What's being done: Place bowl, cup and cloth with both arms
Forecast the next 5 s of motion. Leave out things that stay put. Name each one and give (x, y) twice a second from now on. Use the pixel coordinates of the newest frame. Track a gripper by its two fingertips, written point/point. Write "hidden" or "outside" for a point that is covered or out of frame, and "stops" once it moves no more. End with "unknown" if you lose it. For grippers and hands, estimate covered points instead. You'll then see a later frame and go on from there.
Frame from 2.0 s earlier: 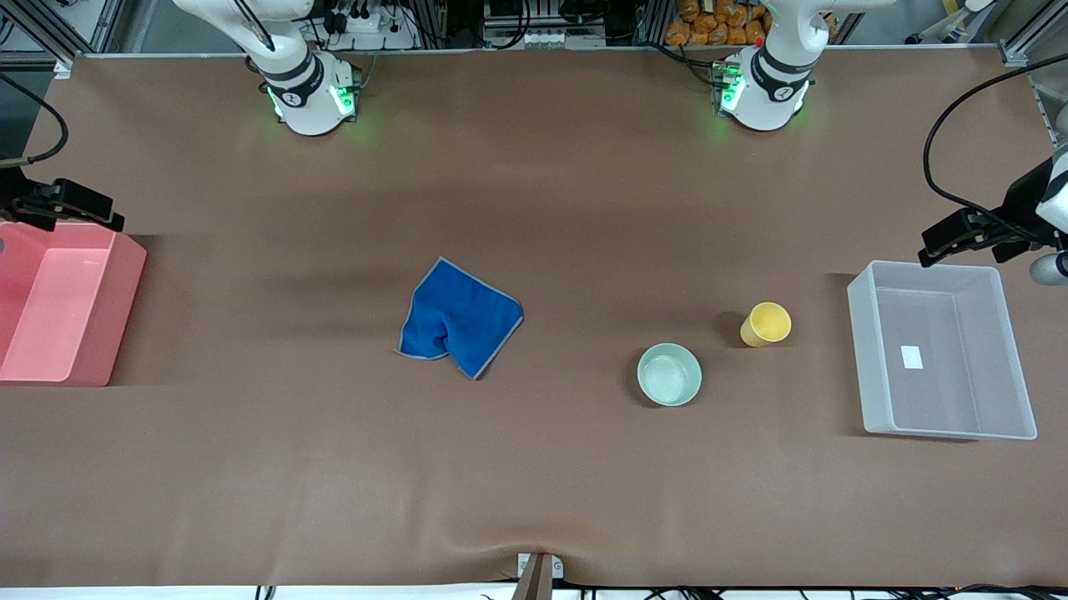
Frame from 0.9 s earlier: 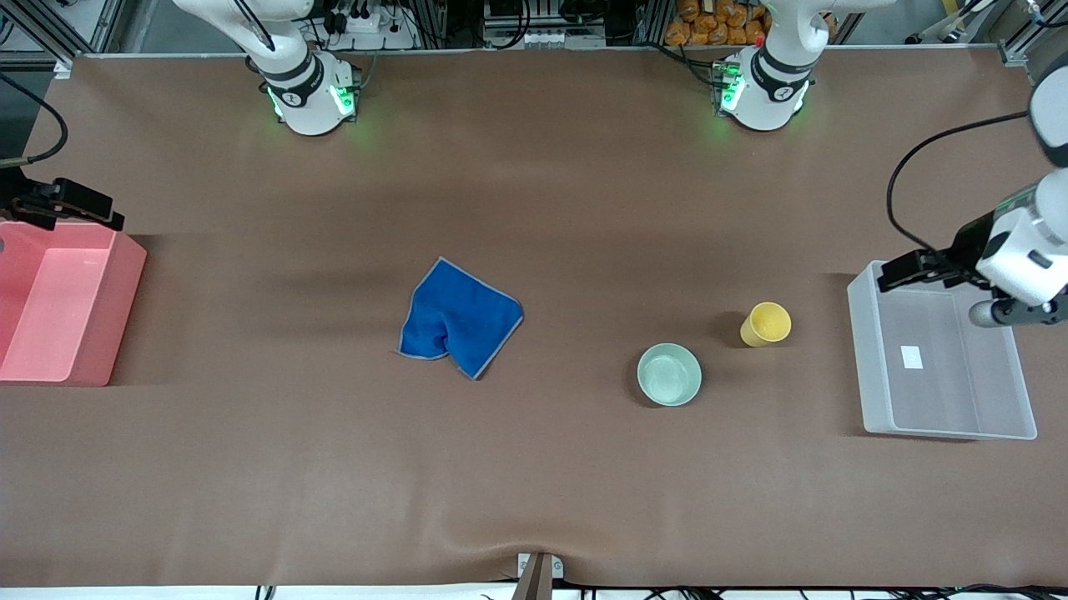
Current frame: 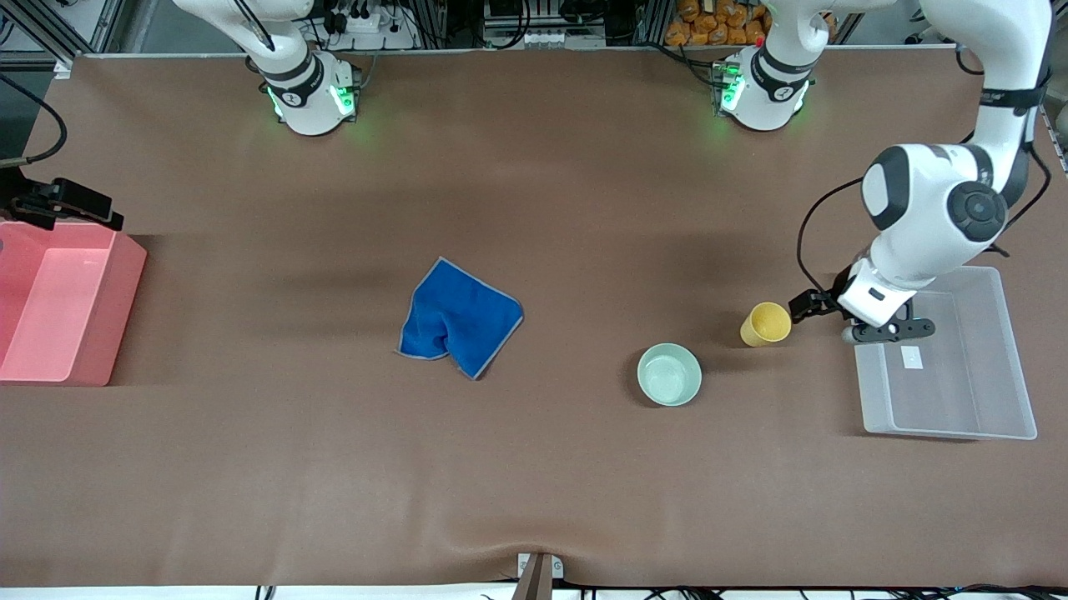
yellow cup: (766, 325) (766, 325) (767, 326) (795, 334) (863, 344) (950, 355) (956, 367) (937, 379) (926, 390) (914, 397) (914, 397)
robot's left gripper: (796, 319)/(842, 315) (780, 329)/(823, 325) (775, 329)/(794, 328) (794, 336)/(796, 336) (883, 345)/(885, 345) (980, 355)/(982, 355) (974, 367)/(976, 366) (955, 379)/(957, 379) (944, 389)/(945, 389) (924, 398)/(925, 398) (918, 402)/(948, 399)
robot's right gripper: (62, 222)/(122, 223) (62, 222)/(122, 223) (97, 223)/(156, 221) (207, 281)/(259, 278) (308, 313)/(356, 307) (358, 324)/(405, 314) (365, 324)/(411, 313) (393, 326)/(438, 314) (425, 316)/(468, 305) (425, 315)/(468, 306) (436, 319)/(462, 315)

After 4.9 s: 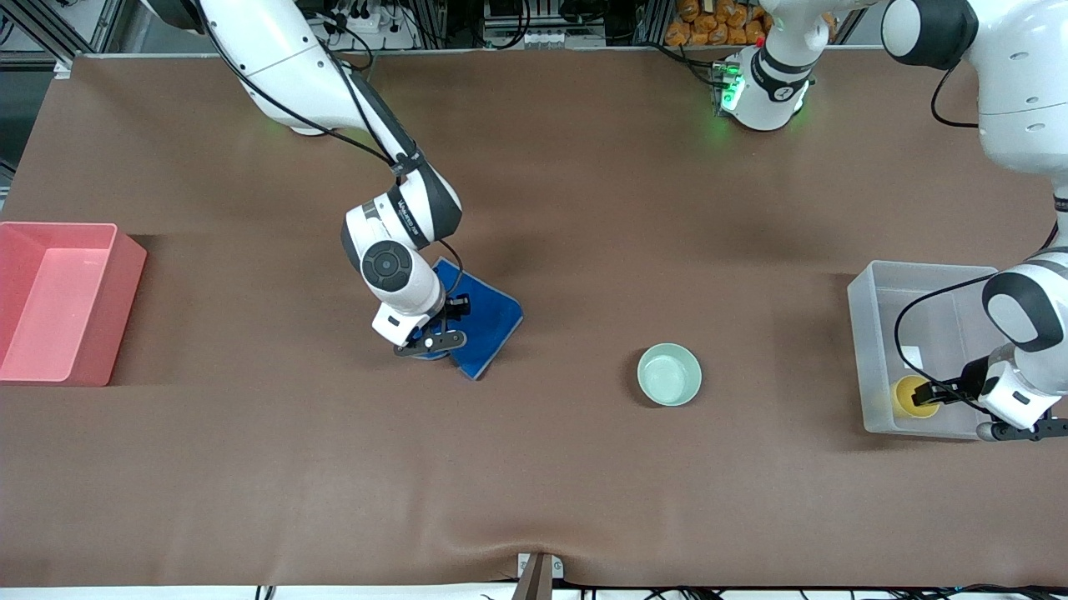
pale green bowl: (669, 375) (669, 375) (669, 375) (669, 375) (669, 375) (669, 375) (669, 375) (673, 378) (705, 389) (787, 380) (880, 352)
blue cloth: (459, 318) (457, 340) (456, 363) (371, 351) (262, 334) (164, 310) (72, 282) (20, 249) (12, 246) (11, 258) (15, 267)
robot's left gripper: (917, 401)/(942, 399) (934, 389)/(984, 389) (898, 386)/(948, 381) (824, 384)/(871, 374) (761, 381)/(807, 370) (714, 371)/(758, 359) (685, 369)/(725, 357) (696, 367)/(704, 364) (716, 380)/(717, 380) (801, 376)/(803, 376) (915, 348)/(917, 348)
robot's right gripper: (434, 319)/(464, 314) (451, 323)/(453, 323) (448, 337)/(449, 337) (373, 331)/(374, 331) (261, 313)/(263, 313) (146, 292)/(148, 291) (42, 256)/(44, 256) outside outside outside outside

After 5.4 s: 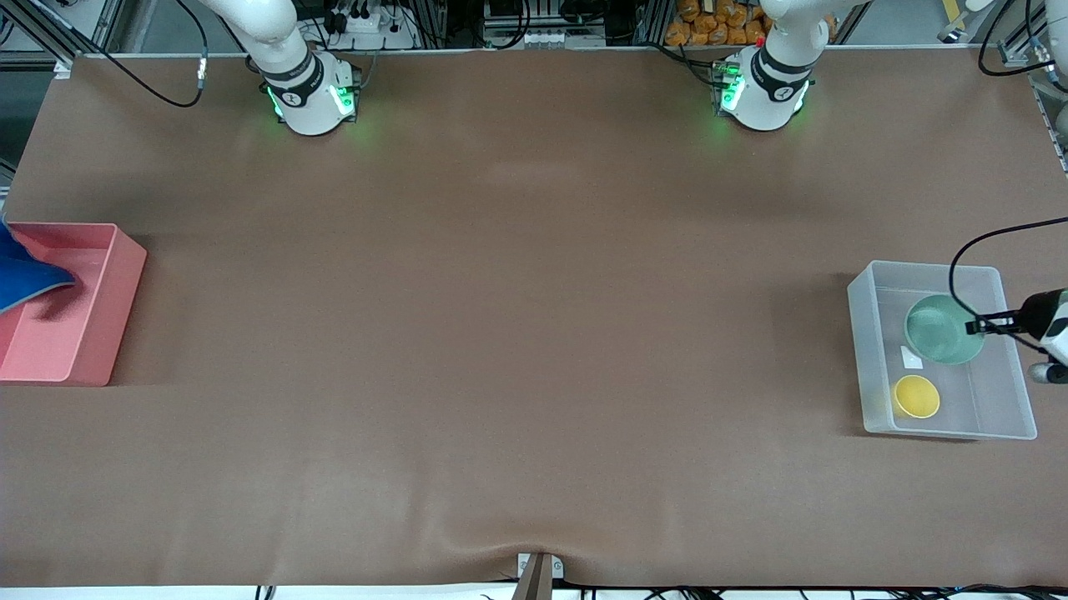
pale green bowl: (945, 330) (931, 322) (919, 323) stops
blue cloth: (22, 273) (39, 287) (49, 298) stops
robot's left gripper: (969, 329)/(970, 329) (954, 323)/(956, 323) (938, 322)/(941, 323) (929, 330)/(962, 332) (947, 351)/(999, 357) (933, 347)/(989, 352) (909, 334)/(967, 330) (853, 300)/(910, 290) (856, 261)/(916, 251) (880, 248)/(942, 239) (902, 247)/(965, 237)
robot's right gripper: outside (26, 276)/(28, 276) (45, 293)/(47, 292) (36, 300)/(49, 295) outside/(36, 290) outside/(36, 265) outside/(43, 254) (13, 218)/(78, 219) (48, 212)/(110, 213) stops

